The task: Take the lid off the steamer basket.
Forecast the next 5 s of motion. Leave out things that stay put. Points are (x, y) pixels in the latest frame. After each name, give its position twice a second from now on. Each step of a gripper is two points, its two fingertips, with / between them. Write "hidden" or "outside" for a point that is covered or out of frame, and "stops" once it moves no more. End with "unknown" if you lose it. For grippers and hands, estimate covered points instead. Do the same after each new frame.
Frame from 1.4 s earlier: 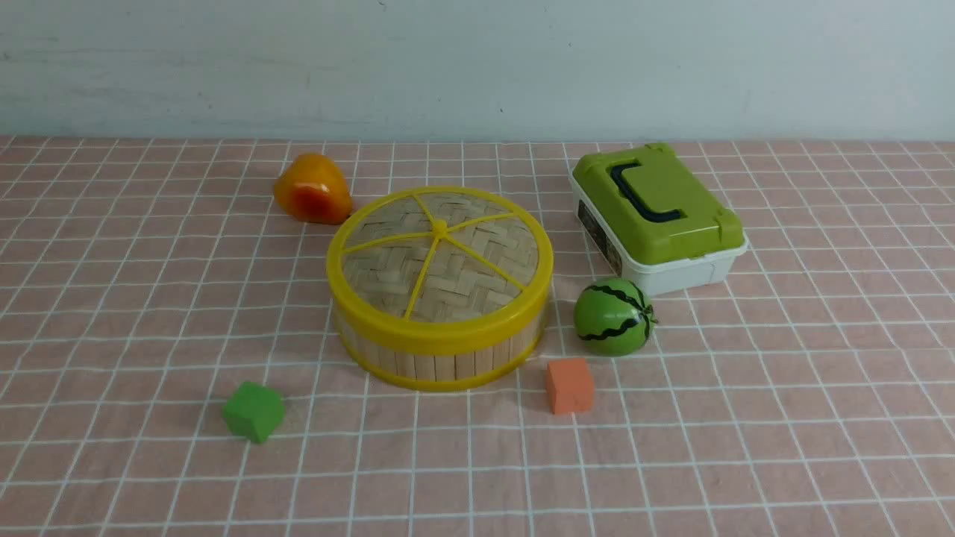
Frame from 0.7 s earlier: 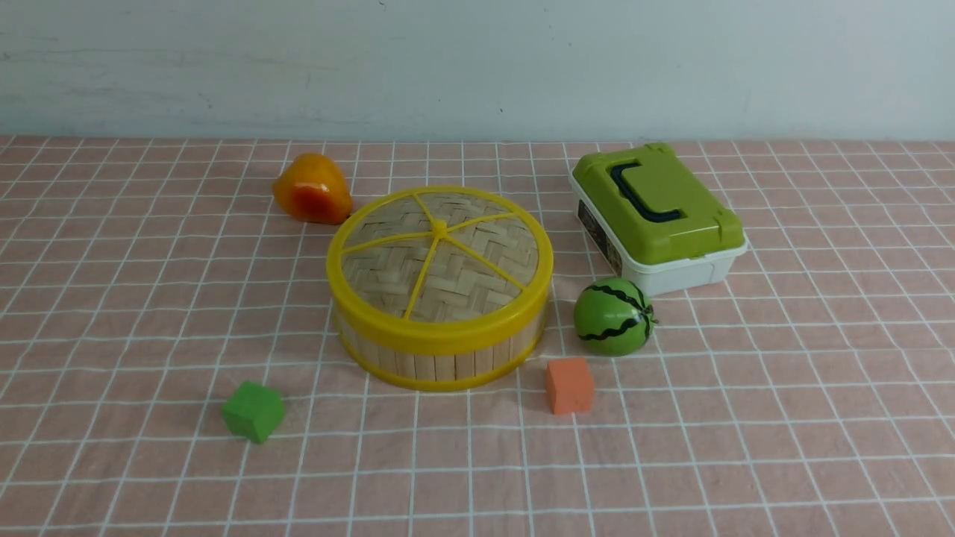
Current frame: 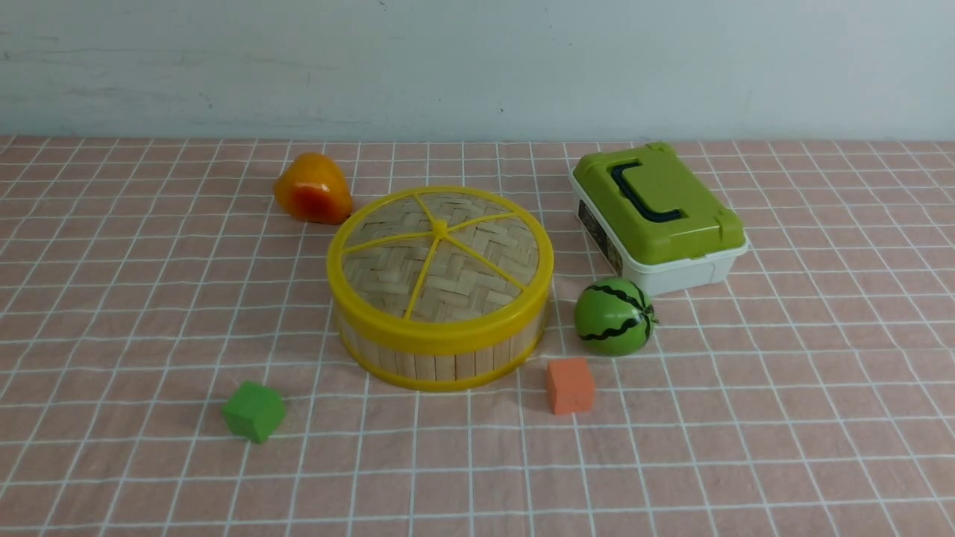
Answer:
yellow-rimmed woven steamer lid: (440, 264) (440, 264) (440, 264) (440, 264) (440, 264) (440, 264) (440, 264) (440, 264) (440, 264) (438, 263) (387, 174)
robot's left gripper: outside outside outside outside (191, 334)/(191, 334) (391, 259)/(391, 259) (423, 197)/(455, 204) (418, 217)/(462, 229) (428, 221)/(456, 228) (437, 222)/(450, 225) (404, 110)/(419, 113)

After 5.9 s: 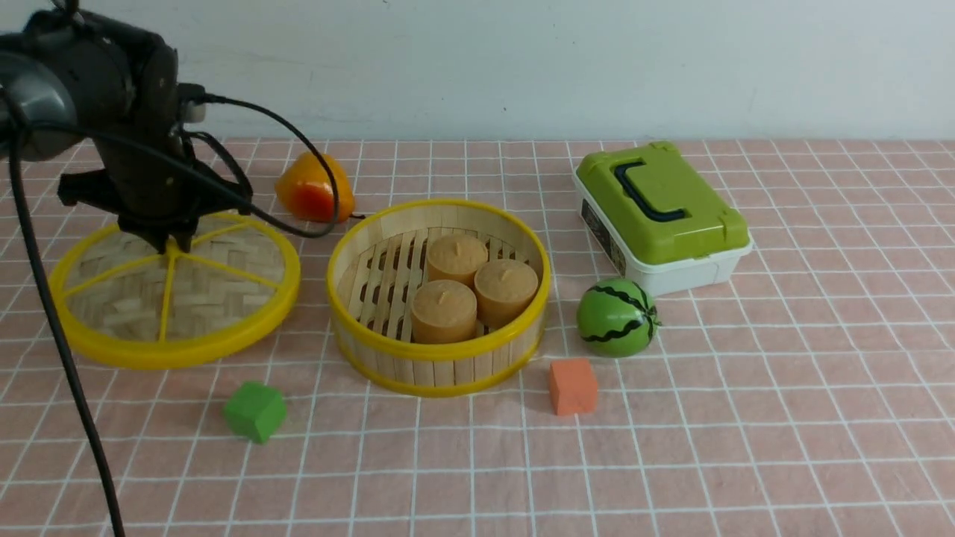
yellow-rimmed woven steamer lid: (175, 289) (187, 297) (200, 305) (210, 312) stops
robot's left gripper: (166, 239)/(180, 240) (196, 264)/(217, 264) outside outside (2, 426)/(2, 426) outside outside stops

